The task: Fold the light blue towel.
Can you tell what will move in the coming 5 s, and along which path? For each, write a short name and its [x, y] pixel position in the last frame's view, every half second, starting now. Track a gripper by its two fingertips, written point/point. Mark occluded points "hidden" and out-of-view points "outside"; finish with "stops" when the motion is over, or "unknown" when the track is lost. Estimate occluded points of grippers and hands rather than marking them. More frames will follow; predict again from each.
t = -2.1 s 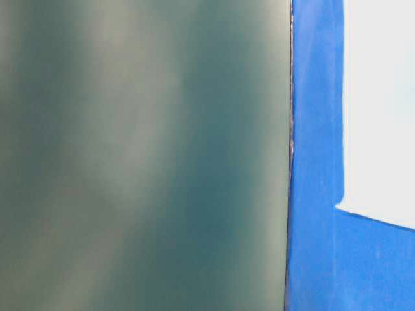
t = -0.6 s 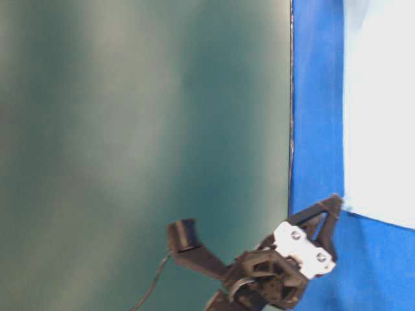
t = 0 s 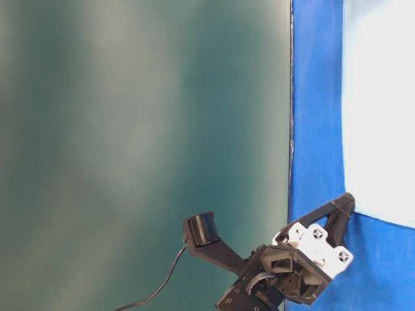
light blue towel: [380, 109] [380, 109] [369, 111] [381, 112] [395, 114] [403, 115] [410, 117] [410, 117] [410, 117] [409, 111] [408, 103]
robot's left gripper: [335, 202]/[348, 196] [339, 203]/[343, 201] [307, 200]/[311, 199] [330, 196]/[335, 197] outside outside outside [409, 197]/outside [348, 190]/[390, 202] [388, 190]/outside [412, 199]/outside

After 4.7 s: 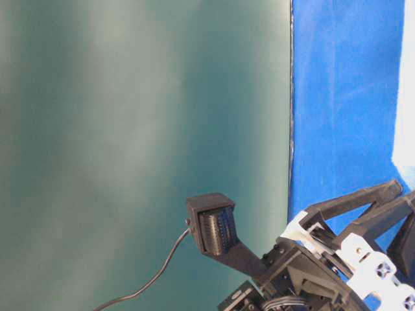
light blue towel: [407, 107] [408, 100] [392, 120] [340, 115] [322, 122] [314, 72] [310, 32] [307, 27] [269, 6] [317, 24] [355, 51]
robot's left gripper: [391, 190]/outside outside [368, 202]/[376, 205] [253, 174]/[258, 176] [215, 181]/[218, 183] [210, 140]/[214, 143] outside outside outside outside outside
robot's right gripper: outside outside outside outside outside outside [192, 64]/[188, 60] [194, 71]/[190, 67] [196, 14]/[190, 10] [244, 56]/[238, 53] [269, 119]/[262, 114]

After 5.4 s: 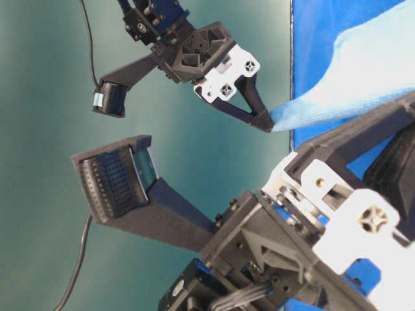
light blue towel: [366, 73] [373, 80] [378, 90] [376, 93] [376, 93] [376, 93] [376, 93] [376, 94] [375, 96] [374, 93] [374, 89]
robot's left gripper: outside [394, 77]/outside [264, 94]/[300, 100] [189, 171]/[199, 185] [201, 210]/[214, 225] [216, 173]/[230, 168] [280, 153]/[300, 134] [305, 157]/[327, 139] [317, 152]/[321, 149] [290, 138]/[294, 136] [293, 144]/[297, 142]
robot's right gripper: [267, 132]/[260, 128] [293, 138]/[271, 128] [244, 119]/[221, 110] [190, 14]/[181, 19] outside outside [321, 48]/[300, 38] [348, 72]/[327, 59] [349, 56]/[340, 52] [320, 54]/[313, 49] [313, 56]/[305, 52]

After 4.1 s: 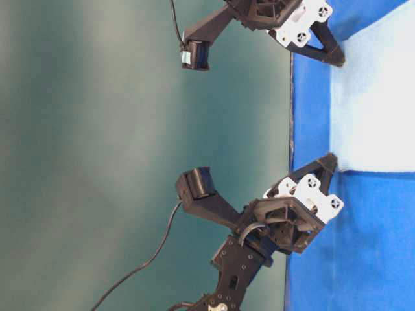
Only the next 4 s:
light blue towel: [375, 96] [374, 92] [373, 88] [373, 84] [387, 81] [398, 80] stops
robot's left gripper: [316, 151]/[320, 149] [291, 139]/[295, 137] [296, 145]/[299, 143] [341, 160]/[347, 160] [413, 166]/outside outside outside [330, 137]/[367, 149] [192, 238]/[199, 275]
robot's right gripper: [348, 57]/[340, 52] [316, 55]/[308, 50] [313, 55]/[305, 51] [338, 34]/[327, 33] outside outside outside outside outside

